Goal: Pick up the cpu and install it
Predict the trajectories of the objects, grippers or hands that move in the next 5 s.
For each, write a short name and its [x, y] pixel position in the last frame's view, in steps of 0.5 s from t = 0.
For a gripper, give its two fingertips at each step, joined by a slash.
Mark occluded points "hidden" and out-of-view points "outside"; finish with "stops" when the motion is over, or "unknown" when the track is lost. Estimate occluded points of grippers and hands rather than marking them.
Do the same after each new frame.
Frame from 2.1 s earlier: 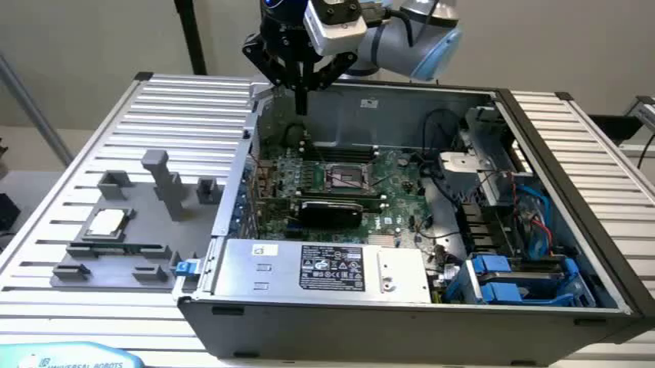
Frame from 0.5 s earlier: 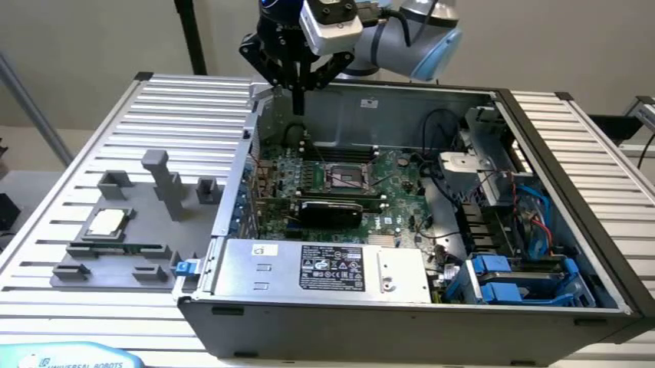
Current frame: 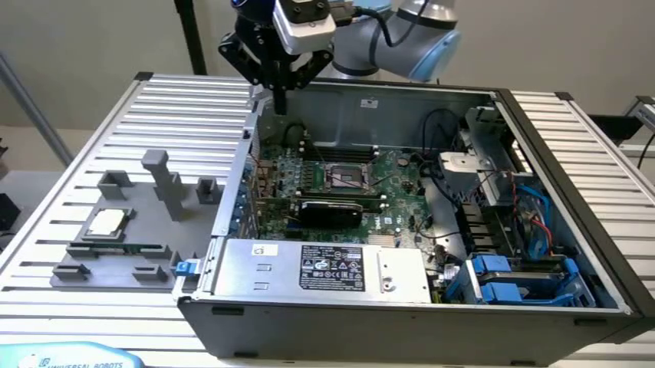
gripper: [284, 113]/[283, 113] [266, 113]/[265, 113] [249, 114]/[248, 114] [231, 115]/[230, 115] [212, 117]/[211, 117] [194, 119]/[193, 119] [175, 122]/[174, 121] [157, 124]/[156, 124] [138, 128]/[137, 128] [121, 133]/[120, 133] [105, 138]/[104, 138]

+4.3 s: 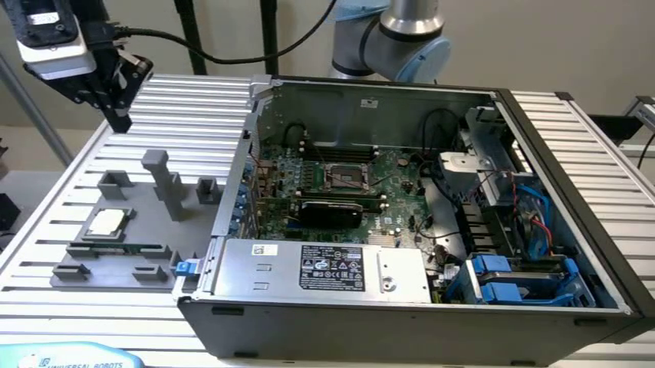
gripper: [128, 131]/[127, 131] [111, 136]/[110, 136] [95, 142]/[94, 142] [80, 147]/[79, 147] [66, 152]/[65, 152] [66, 156]/[65, 156] [66, 156]/[65, 156] [66, 156]/[65, 156] [68, 156]/[63, 156] [76, 156]/[55, 155] [83, 155]/[46, 153]

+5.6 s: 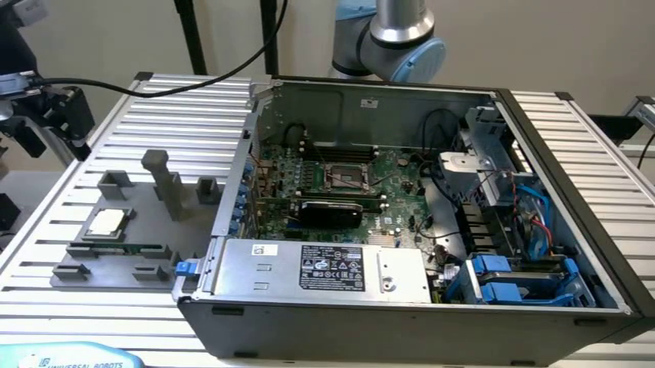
gripper: [87, 158]/[45, 155] [90, 163]/[49, 160] [93, 169]/[52, 166] [95, 174]/[55, 172] [97, 180]/[57, 178] [99, 186]/[59, 184] [102, 193]/[62, 191] [108, 199]/[69, 197] [112, 204]/[74, 201] [115, 208]/[77, 206] [118, 211]/[79, 209]

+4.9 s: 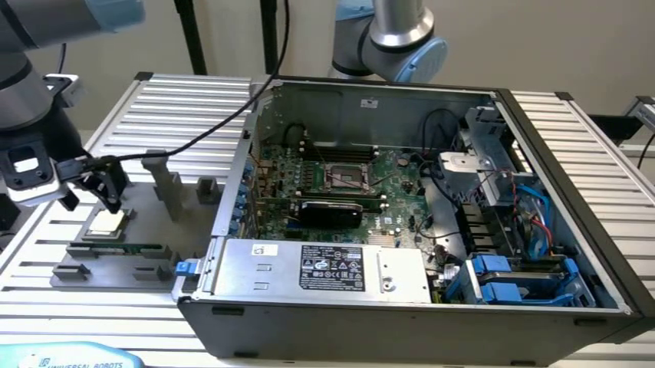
gripper: [117, 211]/[79, 209] [121, 214]/[79, 211] [124, 216]/[82, 214] [123, 218]/[82, 216] [125, 221]/[85, 219] [127, 221]/[87, 219] stops

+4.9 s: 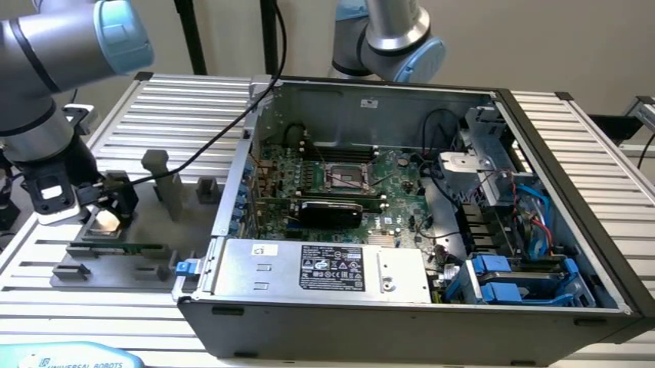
silver square CPU: [106, 223] [106, 223] [106, 223] [106, 223] [106, 223] [106, 223] [103, 218] [99, 213] [95, 208] [92, 202] [86, 194]
gripper: [129, 224]/[90, 221] [129, 224]/[90, 222] [125, 225]/[94, 223] [124, 225]/[95, 223] [124, 225]/[96, 223] [123, 225]/[96, 223] [123, 225]/[96, 223] [121, 222]/[94, 220] [117, 215]/[89, 213] [111, 206]/[82, 204] [106, 196]/[76, 194]

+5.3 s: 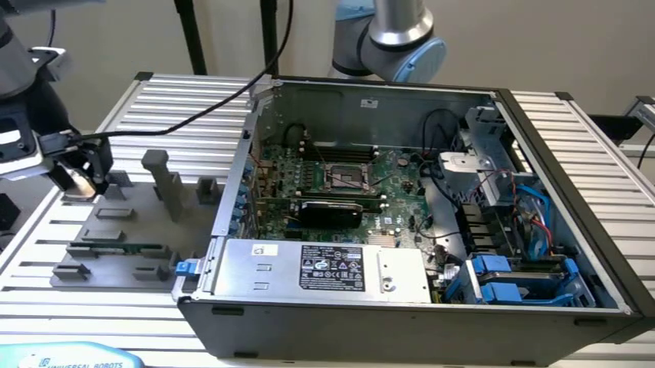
silver square CPU: [82, 188] [78, 178] [78, 166] [79, 154] [93, 144] [106, 133] [120, 123] [134, 112] [153, 111] [174, 110] [196, 110]
gripper: [104, 190]/[73, 188] [102, 180]/[70, 177] [101, 168]/[68, 166] [106, 156]/[72, 154] [119, 145]/[84, 143] [132, 134]/[96, 131] [146, 122]/[109, 120] [163, 116]/[126, 114] [182, 115]/[145, 112] [201, 115]/[164, 112] [220, 115]/[183, 113]

